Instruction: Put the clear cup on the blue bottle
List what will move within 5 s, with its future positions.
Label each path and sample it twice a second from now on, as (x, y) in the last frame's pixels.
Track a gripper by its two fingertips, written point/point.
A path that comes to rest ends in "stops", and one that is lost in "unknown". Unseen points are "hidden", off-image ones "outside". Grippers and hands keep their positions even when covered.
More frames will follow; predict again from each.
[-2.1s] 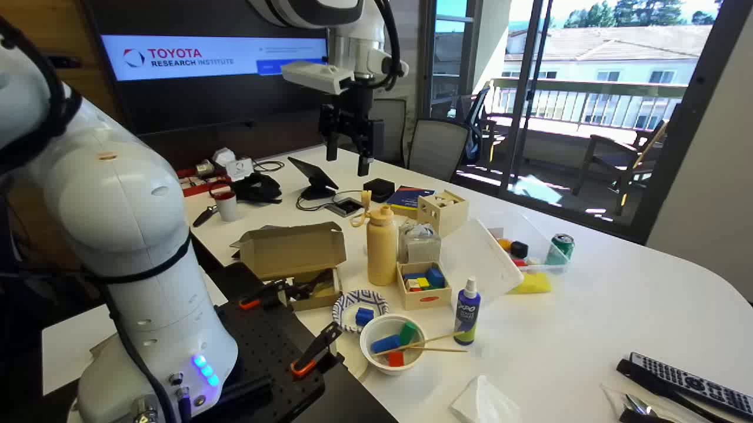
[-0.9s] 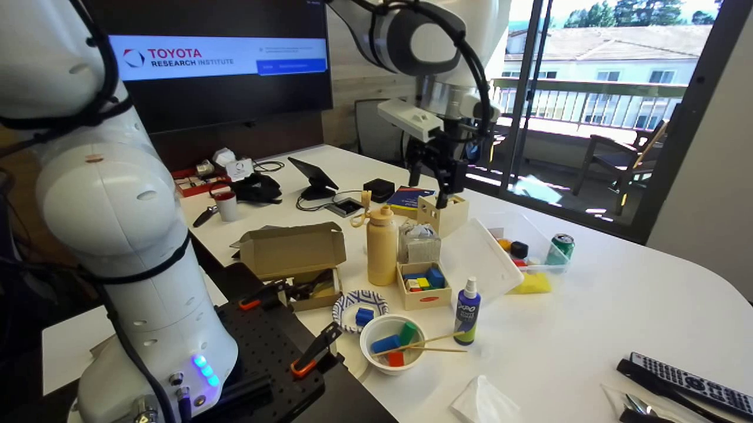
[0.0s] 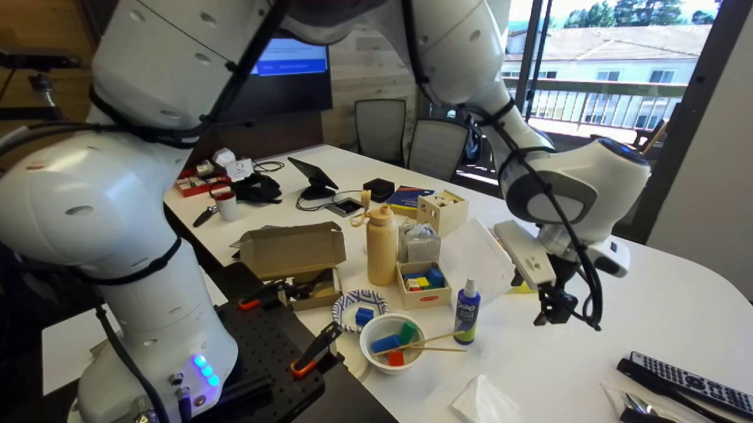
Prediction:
gripper: (539, 324)/(517, 288) (528, 356)/(511, 320) (521, 353)/(510, 318) (495, 354)/(491, 322) (480, 368)/(479, 336) (482, 367)/(481, 335) (486, 364)/(484, 332) (484, 359)/(482, 338) (483, 357)/(482, 341) stops

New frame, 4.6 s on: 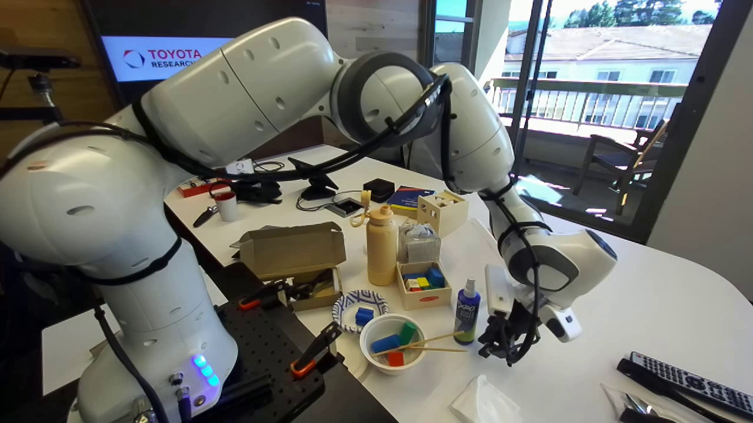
small clear plastic cup: (481, 349) (488, 341) (495, 333) (500, 323) (487, 290) (477, 277) (473, 273) (467, 269) (462, 268) stops
gripper: (483, 356)/(482, 343) (482, 355)/(482, 347) (487, 354)/(486, 346) (504, 330)/(503, 322) (491, 292)/(490, 285) (480, 280)/(480, 273) (476, 275)/(475, 268) (469, 271)/(469, 264) (463, 270)/(462, 263) stops

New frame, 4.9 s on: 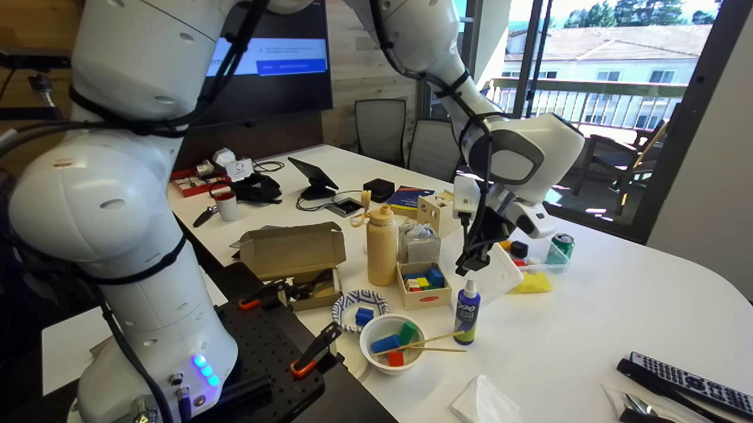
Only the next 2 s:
small clear plastic cup: (459, 271) (462, 274) (465, 277) (467, 281) (471, 283)
gripper: (461, 274)/(461, 267) (464, 274)/(463, 268) (467, 279)/(466, 272) (468, 284)/(467, 277) (471, 289)/(469, 271)

